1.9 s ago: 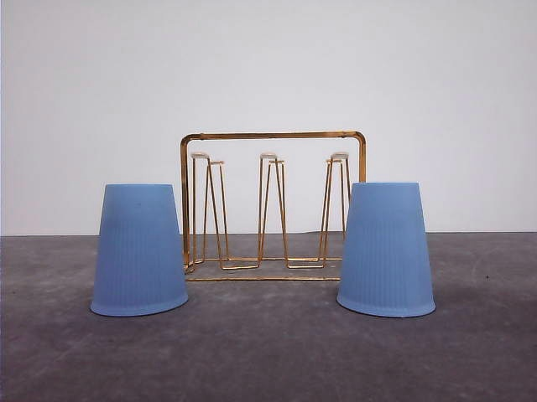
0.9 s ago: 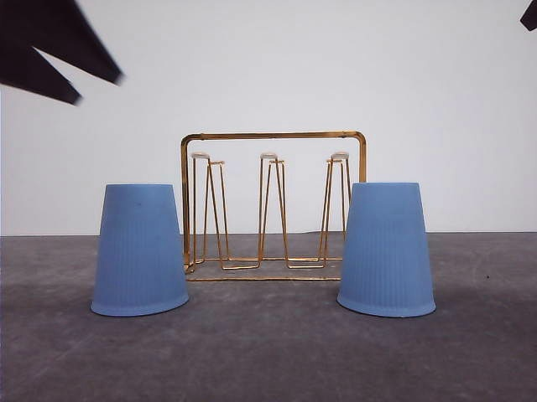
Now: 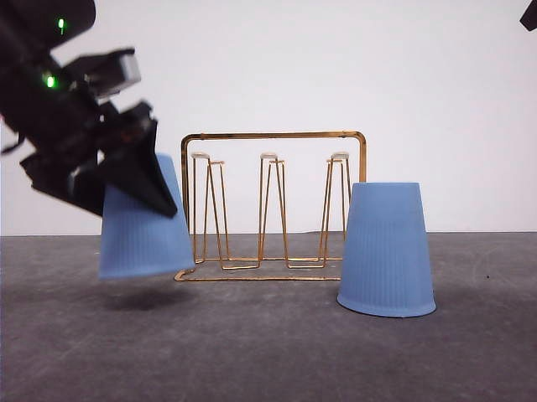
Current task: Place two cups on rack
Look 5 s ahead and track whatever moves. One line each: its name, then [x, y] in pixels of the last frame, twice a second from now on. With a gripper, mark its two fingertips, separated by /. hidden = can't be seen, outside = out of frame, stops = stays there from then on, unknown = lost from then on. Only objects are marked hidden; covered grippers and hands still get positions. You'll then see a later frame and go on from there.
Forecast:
blue ribbed cup: [144, 219] [162, 77] [190, 154] [193, 177] [196, 199] stops
blue ribbed cup: [386, 250] [386, 250] [386, 250] [386, 250] [386, 250] [386, 250] [388, 214] [379, 94] [355, 133] [344, 195] [343, 197]
robot's left gripper: [150, 222]/[171, 218] [165, 78]/[186, 70] [192, 158]/[213, 153] [178, 189]/[213, 180] [91, 126]/[134, 106] [9, 160]/[64, 133] [15, 156]/[71, 128] [47, 135]/[98, 107] [61, 124]/[109, 95] [61, 123]/[110, 94] [55, 129]/[104, 100]
robot's right gripper: [519, 14]/outside [519, 15]/outside [519, 15]/outside [519, 14]/outside [469, 49]/[502, 73] [358, 172]/[399, 186] [362, 236]/[381, 242] [342, 48]/[360, 57] [323, 101]/[341, 106] [313, 214]/[359, 221] [369, 192]/[413, 203]

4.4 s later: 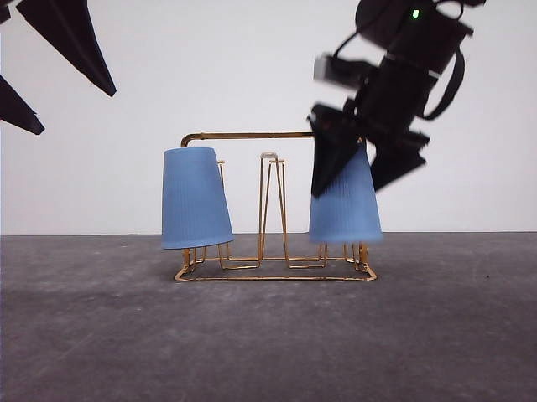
robot's left gripper: [61, 123]/[110, 94] [58, 126]/[106, 98] [48, 131]/[96, 103] [46, 178]/[46, 178] [58, 169]/[58, 169] outside outside outside stops
robot's right gripper: [306, 198]/[348, 205] [372, 223]/[417, 233] [398, 88]/[440, 106] [471, 162]/[475, 163] [465, 148]/[467, 149] [465, 148]/[467, 149] [465, 148]/[467, 149] [462, 144]/[465, 145] [534, 147]/outside outside outside

